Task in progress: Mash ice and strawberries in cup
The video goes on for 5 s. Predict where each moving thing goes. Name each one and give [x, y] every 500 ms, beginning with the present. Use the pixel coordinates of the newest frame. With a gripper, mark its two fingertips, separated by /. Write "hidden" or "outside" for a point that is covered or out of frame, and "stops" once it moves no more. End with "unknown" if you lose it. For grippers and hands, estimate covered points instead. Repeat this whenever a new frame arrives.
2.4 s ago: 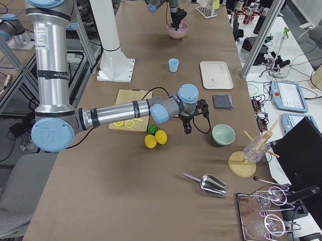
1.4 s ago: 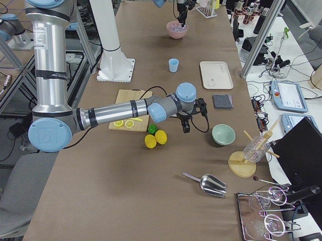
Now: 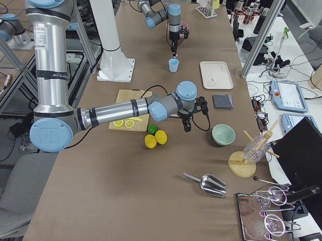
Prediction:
red strawberry: hidden hidden hidden hidden [173, 105] [173, 105] [173, 105] [174, 98] [176, 85] [178, 72] [176, 66]
robot's left gripper: [174, 57]/[174, 58] [175, 55]/[173, 59] [183, 41]/[182, 46] [187, 30]/[185, 35] [186, 25]/[185, 30] [186, 23]/[185, 28] [186, 23]/[184, 28] [186, 23]/[184, 28] [186, 22]/[185, 28] [188, 16]/[186, 21] [188, 11]/[186, 16]
robot's right gripper: [182, 115]/[186, 129] [184, 112]/[188, 127] [187, 100]/[189, 114] [182, 92]/[183, 103] [174, 95]/[176, 105] [172, 99]/[174, 107] [173, 100]/[175, 107] [173, 103]/[174, 106] [177, 90]/[178, 94] [179, 70]/[180, 73] [174, 58]/[175, 61]

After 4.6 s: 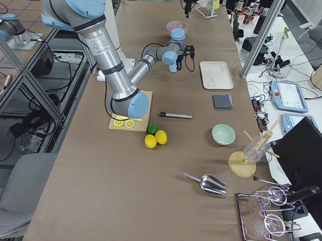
red strawberry: [179, 69] [176, 65] [173, 61] hidden hidden hidden hidden hidden hidden hidden hidden
robot's left gripper: [188, 14]/[186, 20] [188, 10]/[186, 16] [188, 10]/[186, 15] [188, 10]/[186, 15] [189, 7]/[187, 12] [186, 0]/[183, 5] outside/[182, 1] outside stops
robot's right gripper: [179, 66]/[179, 70] [174, 58]/[174, 61] [172, 57]/[172, 61] [173, 57]/[174, 61] [180, 57]/[181, 66] [190, 79]/[191, 88] [195, 102]/[196, 112] [192, 112]/[193, 122] [189, 112]/[189, 122] [187, 114]/[186, 121] [187, 114]/[187, 117]

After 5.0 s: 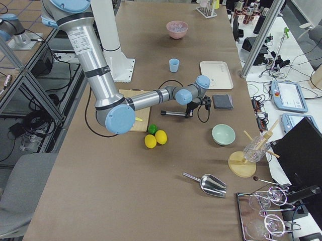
steel muddler with black tip: [177, 113] [178, 96] [179, 79] [178, 62] [173, 51] [177, 50] [181, 49] stops
robot's right gripper: [187, 114]/[187, 117] [191, 101]/[192, 104] [194, 76]/[194, 80] [186, 53]/[187, 56] [182, 43]/[183, 46] [186, 41]/[188, 44] [186, 42]/[187, 45] [185, 45]/[186, 48] [185, 43]/[186, 46] [185, 36]/[187, 39] [185, 41]/[187, 44]

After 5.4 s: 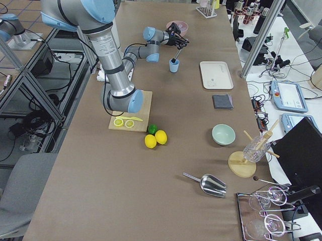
steel muddler with black tip: [180, 51] [182, 52] [185, 53] [188, 55] [186, 79] [184, 103] [181, 121] [179, 126] [179, 127] [179, 128] hidden
robot's right gripper: [185, 44]/[186, 46] [185, 46]/[187, 48] [190, 43]/[191, 46] [197, 50]/[199, 53] [198, 78]/[199, 81] [194, 105]/[194, 108] [193, 122]/[192, 126] [191, 127]/[190, 131] [190, 126]/[190, 132] [194, 121]/[193, 133] [198, 123]/[198, 136]

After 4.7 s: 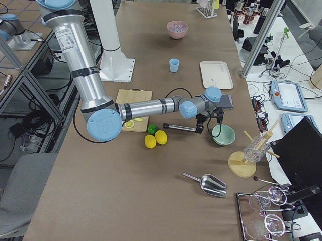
robot's right gripper: [197, 120]/[196, 132] [197, 129]/[198, 144] [191, 147]/[193, 163] [182, 160]/[183, 178] [186, 160]/[189, 178] [190, 156]/[193, 174] [188, 156]/[191, 174] [189, 155]/[192, 173] [187, 157]/[190, 175] stops

